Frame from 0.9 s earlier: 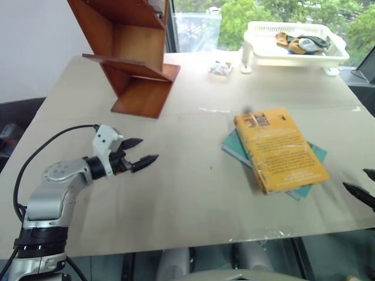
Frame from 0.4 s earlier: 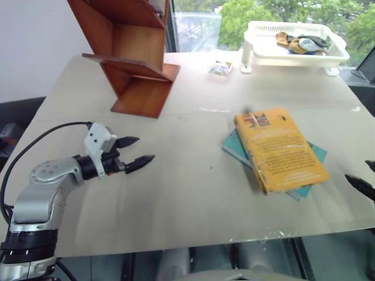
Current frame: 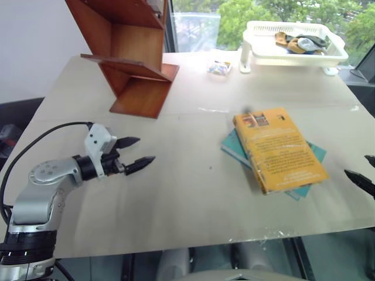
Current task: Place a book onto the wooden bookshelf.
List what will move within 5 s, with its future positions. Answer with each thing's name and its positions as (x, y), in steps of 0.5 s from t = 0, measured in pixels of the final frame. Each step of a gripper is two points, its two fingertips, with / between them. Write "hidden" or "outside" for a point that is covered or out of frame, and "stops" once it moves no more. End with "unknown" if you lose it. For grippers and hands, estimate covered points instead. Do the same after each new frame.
yellow book: (277, 150) (277, 150) (277, 150) (271, 150) (256, 150) (241, 153) (238, 153) (222, 154) (210, 155) stops
teal book: (274, 153) (274, 153) (274, 153) (268, 153) (254, 153) (241, 155) stops
left gripper: (140, 139)/(156, 157) (127, 130)/(137, 156) (130, 137)/(135, 167) (133, 137)/(136, 168) (136, 134)/(140, 165) (137, 135)/(141, 166) (138, 135)/(142, 166) (136, 139)/(141, 170) (136, 140)/(142, 171) (136, 141)/(143, 170) (136, 150)/(145, 169)
right gripper: (344, 170)/(364, 156) (310, 158)/(326, 137) (317, 158)/(334, 144) (308, 156)/(324, 147) (288, 157)/(301, 150) (273, 154)/(288, 143) (268, 147)/(283, 128) (248, 147)/(260, 124) (235, 149)/(246, 126) (235, 145)/(245, 123) (258, 152)/(268, 128)

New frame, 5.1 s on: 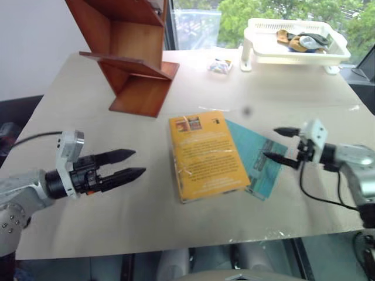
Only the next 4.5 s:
yellow book: (207, 156) (207, 156) (209, 155) (210, 135) (210, 88) (211, 40) (179, 40) (144, 36) (139, 42) (132, 47)
left gripper: (136, 152)/(146, 169) (166, 164)/(171, 160) (181, 166)/(186, 152) (184, 145)/(187, 140) (182, 107)/(186, 108) (175, 52)/(178, 60) (149, 35)/(148, 46) (128, 32)/(128, 42) (109, 31)/(118, 56) (84, 27)/(105, 71)
right gripper: (262, 153)/(273, 129) (288, 157)/(294, 128) (289, 172)/(290, 135) (306, 162)/(307, 129) (337, 134)/(338, 107) outside outside outside outside outside

